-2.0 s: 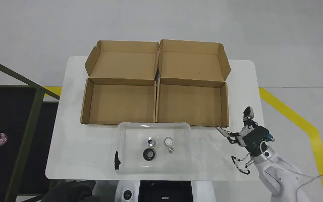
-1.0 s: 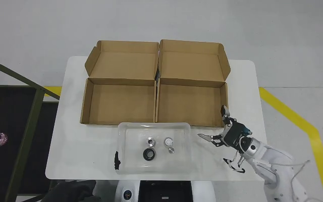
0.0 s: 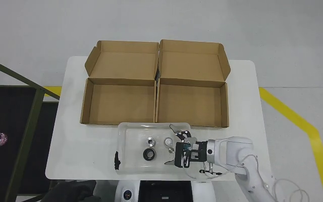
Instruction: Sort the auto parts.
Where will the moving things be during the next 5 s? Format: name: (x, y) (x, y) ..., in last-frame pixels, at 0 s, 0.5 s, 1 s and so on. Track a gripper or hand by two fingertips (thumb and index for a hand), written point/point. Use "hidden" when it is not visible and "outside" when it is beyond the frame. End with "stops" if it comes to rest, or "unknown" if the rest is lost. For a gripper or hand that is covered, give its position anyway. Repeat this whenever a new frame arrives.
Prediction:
white plastic bottle: (169, 142) (169, 142) (168, 143) (167, 143) (164, 143) (161, 136) (161, 118) (167, 102) (168, 92) stops
robot's right gripper: (166, 165)/(170, 127) (164, 165)/(166, 128) (163, 160)/(165, 131) (162, 149)/(164, 138) (159, 148)/(160, 137) (153, 145)/(155, 132) (156, 123)/(159, 111) (161, 107)/(165, 94) (162, 95)/(166, 85) (163, 93)/(167, 84) (164, 93)/(168, 85)

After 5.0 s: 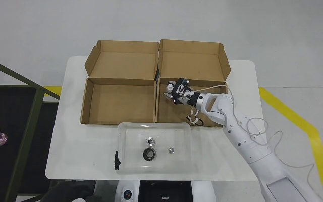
small silver-capped vial: (171, 150) (171, 150) (171, 150) hidden hidden hidden (171, 150) (171, 150) (170, 150) (165, 146) (162, 135)
robot's right gripper: (164, 93)/(168, 85) (161, 101)/(174, 79) (163, 107)/(176, 74) (167, 135)/(173, 97) (169, 162)/(167, 124) (172, 165)/(168, 130) (172, 163)/(168, 134) (171, 158)/(169, 143) (169, 153)/(168, 148) (163, 150)/(162, 145) (159, 137)/(159, 132)

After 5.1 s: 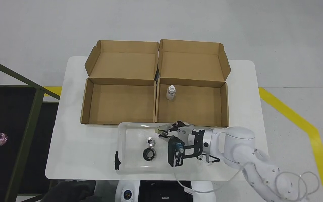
small silver-capped vial: (161, 132) (162, 122) (169, 111) (175, 104) hidden hidden hidden (180, 102) stops
robot's right gripper: (160, 134)/(160, 129) (160, 126)/(160, 120) (167, 114)/(168, 109) (174, 107)/(174, 102) (178, 104)/(178, 100) (178, 108)/(179, 96) (179, 104)/(183, 89) (167, 121)/(171, 101) (152, 144)/(153, 124) (152, 148)/(152, 131) (156, 149)/(155, 133)

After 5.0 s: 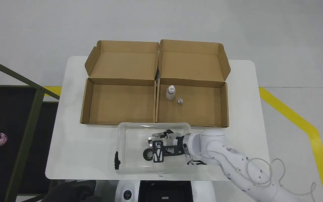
silver metal bushing: (150, 142) (150, 142) hidden hidden (144, 139) (140, 133) (138, 118) (137, 101) (136, 97) hidden hidden
white handheld controller: hidden hidden hidden hidden hidden hidden hidden hidden (35, 197) (43, 192) (47, 191)
human hand: outside outside outside outside outside outside outside outside outside (32, 195)/(55, 189) (37, 191)/(59, 186)
robot's right gripper: (156, 149)/(155, 133) (152, 150)/(151, 134) (149, 149)/(148, 134) (147, 145)/(147, 136) (141, 145)/(141, 136) (136, 139)/(136, 128) (135, 123)/(135, 112) (134, 107)/(136, 96) (135, 98)/(136, 89) (136, 98)/(138, 90) (137, 98)/(139, 90)

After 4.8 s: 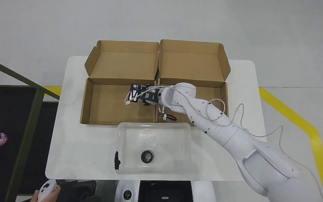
black bearing ring: (147, 157) (147, 157) (147, 157) (147, 157) (147, 157) (147, 157) (147, 157) (147, 157) (147, 157) (145, 157) (140, 155)
white handheld controller: (47, 190) (48, 191) (41, 195) hidden hidden hidden hidden hidden hidden hidden hidden
human hand: (37, 190)/(58, 185) (38, 191)/(59, 186) (31, 197)/(51, 193) outside outside outside outside outside outside outside outside
robot's right gripper: (137, 97)/(139, 89) (138, 98)/(140, 88) (134, 97)/(136, 85) (129, 108)/(131, 92) (130, 136)/(131, 118) (139, 157)/(138, 139) (144, 166)/(142, 148) (148, 167)/(145, 146) (148, 167)/(144, 145) (144, 164)/(141, 149) (140, 162)/(138, 147)

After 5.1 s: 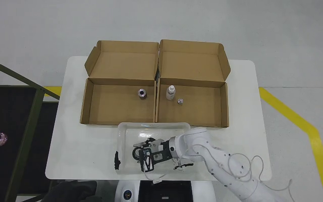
black bearing ring: (139, 154) (138, 139) (137, 127) (133, 113) (132, 105) (136, 105) (140, 107) stops
white handheld controller: hidden hidden hidden hidden (37, 199) (43, 198) (46, 198) (43, 199) (33, 201) hidden hidden
robot's right gripper: (138, 161)/(136, 145) (135, 149)/(135, 132) (133, 136)/(134, 119) (129, 116)/(131, 100) (130, 112)/(132, 97) (133, 112)/(136, 99) (136, 114)/(138, 101) (136, 118)/(139, 95) (129, 111)/(134, 84) (134, 113)/(142, 79) (161, 116)/(176, 83)

